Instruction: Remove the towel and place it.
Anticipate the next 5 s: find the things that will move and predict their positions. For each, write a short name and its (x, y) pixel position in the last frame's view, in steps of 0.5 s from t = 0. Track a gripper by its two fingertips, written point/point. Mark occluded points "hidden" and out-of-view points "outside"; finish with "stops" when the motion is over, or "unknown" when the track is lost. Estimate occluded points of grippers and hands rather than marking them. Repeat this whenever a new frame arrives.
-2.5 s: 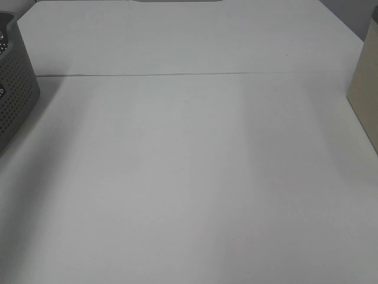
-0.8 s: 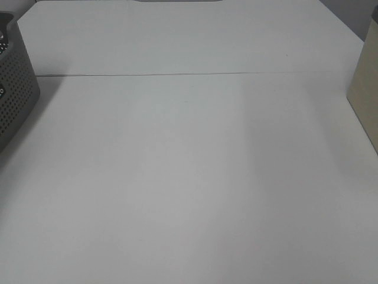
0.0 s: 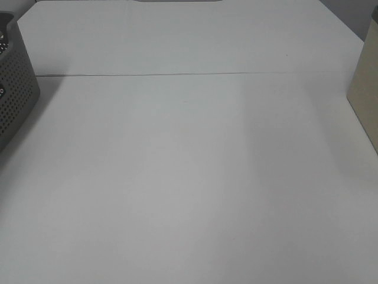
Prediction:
dark navy towel: hidden hidden hidden hidden hidden (9, 47) (57, 35) (65, 43) (71, 51) (77, 58) (77, 58)
right gripper: outside outside outside outside outside outside outside outside outside (128, 72)/(132, 87) (123, 81)/(127, 96)

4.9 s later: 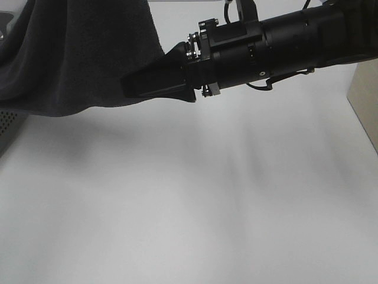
dark navy towel: (77, 58) (80, 59) (81, 62) (119, 39) (153, 61) (186, 67) (172, 56) (162, 49) (169, 49) (175, 44) (174, 42)
right gripper: (121, 80)/(125, 96) (131, 83)/(135, 96) (129, 71)/(132, 83) outside outside outside outside outside outside outside outside

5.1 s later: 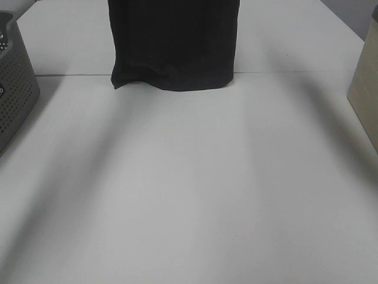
dark navy towel: (174, 41) (184, 45) (189, 47) (183, 55) (168, 80) (173, 126) (178, 172) (181, 198) (182, 201) (183, 205) (183, 206)
right gripper: outside outside outside outside (292, 41)/(297, 45) (304, 122)/(310, 126) (317, 203)/(324, 207) (325, 246)/(334, 250) outside outside outside

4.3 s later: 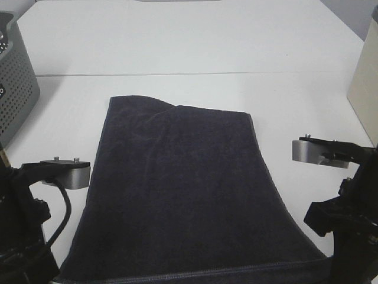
left gripper: outside outside outside outside outside outside (80, 179)/(125, 194) (49, 106)/(94, 107) (57, 99)/(92, 88) (79, 110)/(109, 101) (89, 116)/(117, 105)
right gripper: outside outside outside outside outside (306, 261)/(355, 258) (315, 192)/(368, 189) (299, 105)/(343, 112) (252, 73)/(283, 84) (248, 96)/(273, 109) (243, 103)/(265, 118)

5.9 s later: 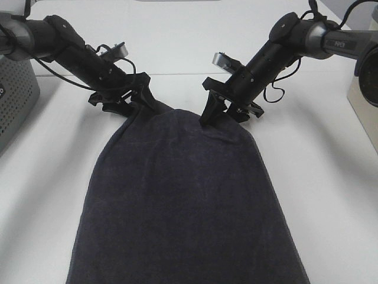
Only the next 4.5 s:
dark navy towel: (184, 209) (184, 209) (185, 195) (186, 188) (186, 182) stops
left gripper: (132, 116)/(155, 111) (140, 118)/(145, 116) (139, 86)/(142, 84) (141, 72)/(145, 69) (145, 64)/(148, 60) (149, 68)/(153, 64) (146, 73)/(155, 64) (144, 82)/(158, 75) (91, 68)/(128, 70) outside
right gripper: (202, 124)/(224, 122) (211, 129)/(214, 128) (211, 92)/(214, 91) (211, 78)/(214, 78) (212, 74)/(215, 74) (211, 77)/(215, 78) (210, 82)/(225, 81) (224, 84)/(252, 82) (239, 35)/(275, 37) outside

